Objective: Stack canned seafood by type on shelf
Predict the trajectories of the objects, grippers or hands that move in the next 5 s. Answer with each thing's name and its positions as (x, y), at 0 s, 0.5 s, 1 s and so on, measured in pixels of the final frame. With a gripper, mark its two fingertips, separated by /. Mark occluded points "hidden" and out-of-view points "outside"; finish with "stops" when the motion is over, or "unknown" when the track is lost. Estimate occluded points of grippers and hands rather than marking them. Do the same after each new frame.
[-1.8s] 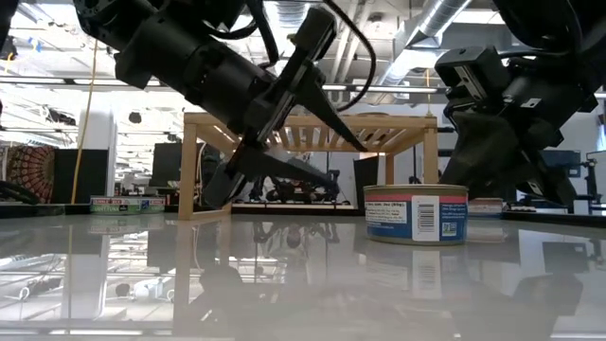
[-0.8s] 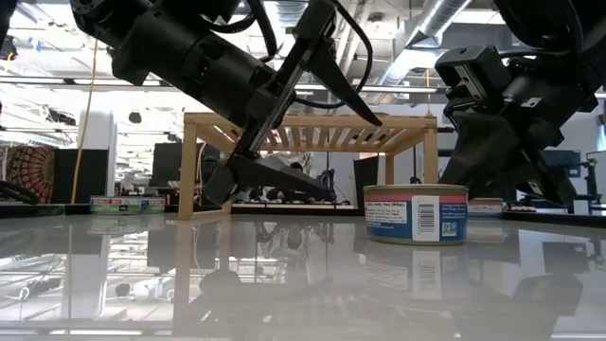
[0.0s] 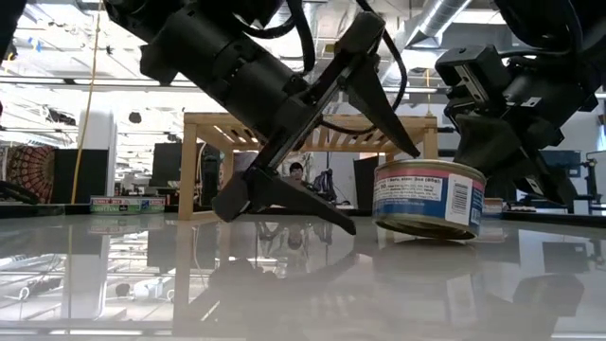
blue and pink seafood can: (429, 200) (436, 195) (425, 202) (415, 209) (414, 214) (411, 214) (408, 213) (411, 213) (407, 199) (436, 193) (442, 192)
left gripper: (418, 155)/(354, 232) (476, 130)/(428, 224) (451, 156)/(413, 222) (426, 181)/(398, 220) (421, 188)/(396, 220) (420, 189)/(395, 221) (419, 191)/(394, 222) (428, 180)/(403, 215) (397, 161)/(371, 190) (360, 148)/(336, 172) (361, 139)/(326, 175)
right gripper: (453, 165)/(464, 188) (458, 159)/(471, 189) (447, 162)/(461, 186) (436, 165)/(451, 182) (443, 169)/(462, 194) (438, 184)/(457, 205) (430, 189)/(449, 207) (431, 187)/(448, 201) (439, 185)/(451, 202) (455, 182)/(470, 200) (458, 181)/(474, 200)

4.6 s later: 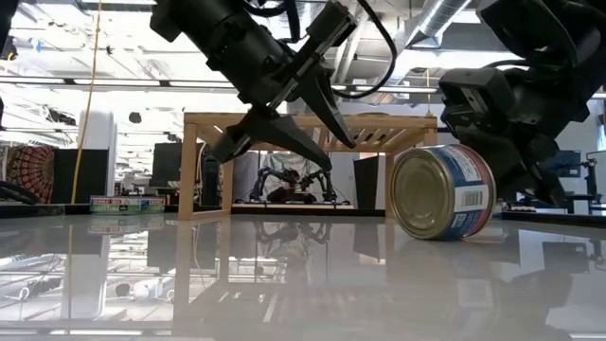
blue and pink seafood can: (443, 192) (442, 192) (437, 192) (431, 192) (425, 192) (346, 214) (346, 214) (346, 214) (346, 214) (335, 215) (327, 215)
left gripper: (353, 146)/(329, 169) (363, 137)/(325, 176) (349, 147)/(300, 185) (335, 156)/(276, 194) (322, 165)/(252, 204) (243, 101)/(186, 145) (232, 114)/(186, 180) (250, 93)/(208, 171) (259, 86)/(218, 169) (261, 90)/(222, 172) (271, 100)/(227, 183)
right gripper: (458, 181)/(474, 200) (458, 181)/(474, 200) (452, 168)/(466, 183) (446, 155)/(457, 166) (439, 142)/(449, 149) (382, 114)/(389, 119) (393, 149)/(422, 170) (382, 167)/(409, 189) (375, 177)/(398, 197) (362, 184)/(383, 204) (355, 187)/(375, 206)

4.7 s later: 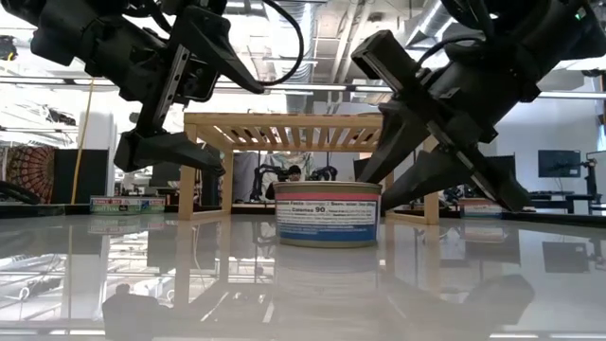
blue and pink seafood can: (328, 215) (327, 215) (326, 215) (326, 215) (326, 213) (325, 204) (324, 196) stops
left gripper: (262, 92)/(223, 173) (276, 106)/(230, 189) (290, 120)/(236, 205) (297, 130)/(238, 217) (301, 126)/(241, 211) (300, 128)/(241, 212) (308, 137)/(245, 223) (331, 146)/(262, 239) (347, 140)/(281, 238) (348, 140)/(284, 237) (348, 140)/(287, 235)
right gripper: (355, 187)/(376, 208) (355, 187)/(374, 205) (355, 187)/(373, 201) (355, 187)/(372, 199) (356, 185)/(372, 198) (359, 179)/(372, 196) (361, 175)/(373, 196) stops

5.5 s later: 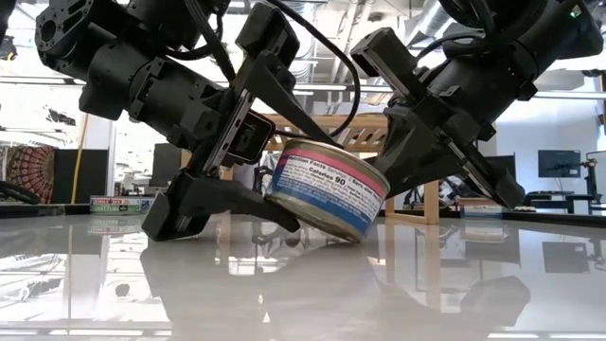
blue and pink seafood can: (328, 190) (326, 189) (329, 190) (332, 191) (341, 174) (379, 84) hidden (373, 64) (372, 87) (372, 92) (372, 97)
left gripper: (343, 149)/(298, 227) (343, 149)/(302, 224) (346, 151)/(307, 224) (344, 161)/(299, 209) (336, 134)/(308, 198) (365, 52)/(374, 109) outside (377, 53)/(369, 78) (375, 75)/(364, 96) (375, 80)/(363, 100) (375, 84)/(363, 104)
right gripper: (367, 177)/(380, 200) (361, 176)/(377, 201) (437, 186)/(468, 206) (484, 147)/(505, 165) (517, 145)/(534, 156) (560, 176)/(570, 178) (559, 210)/(571, 212) (526, 210)/(543, 211) (505, 209)/(524, 210) stops

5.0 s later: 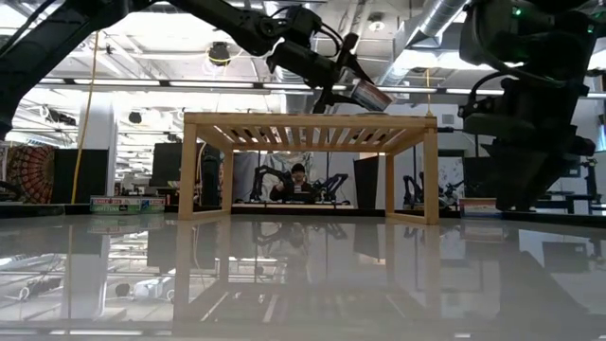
left gripper: (375, 84)/(363, 104) (376, 85)/(364, 105) (377, 85)/(364, 108) (380, 85)/(364, 109) (382, 80)/(368, 107) (383, 74)/(373, 103) (381, 73)/(372, 103) (381, 71)/(370, 101) (382, 70)/(370, 101) (383, 48)/(368, 81) (377, 34)/(351, 67)
right gripper: (500, 208)/(521, 209) (500, 208)/(521, 209) (500, 208)/(521, 209) (503, 209)/(523, 210) (505, 209)/(525, 210) (505, 209)/(525, 210) (503, 209)/(524, 210) (503, 208)/(524, 210) (503, 208)/(524, 210) (505, 209)/(525, 210) (525, 211)/(542, 212)

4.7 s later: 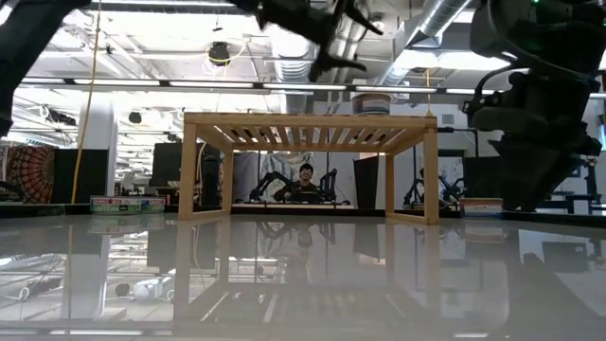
green and white tuna can: hidden hidden hidden hidden hidden hidden (585, 237) (432, 226) (421, 225) stops
left gripper: (383, 34)/(366, 69) (373, 33)/(340, 65) (377, 76)/(332, 119) (286, 73)/(253, 135) (215, 23)/(200, 104) (207, 0)/(196, 87) (208, 0)/(195, 87) (219, 5)/(207, 93) (266, 3)/(257, 74) (366, 0)/(363, 70) (393, 0)/(390, 81)
right gripper: (507, 209)/(526, 210) (537, 212)/(553, 213) outside outside outside outside (583, 204)/(601, 207) (440, 121)/(452, 125) outside outside (504, 113)/(513, 141)

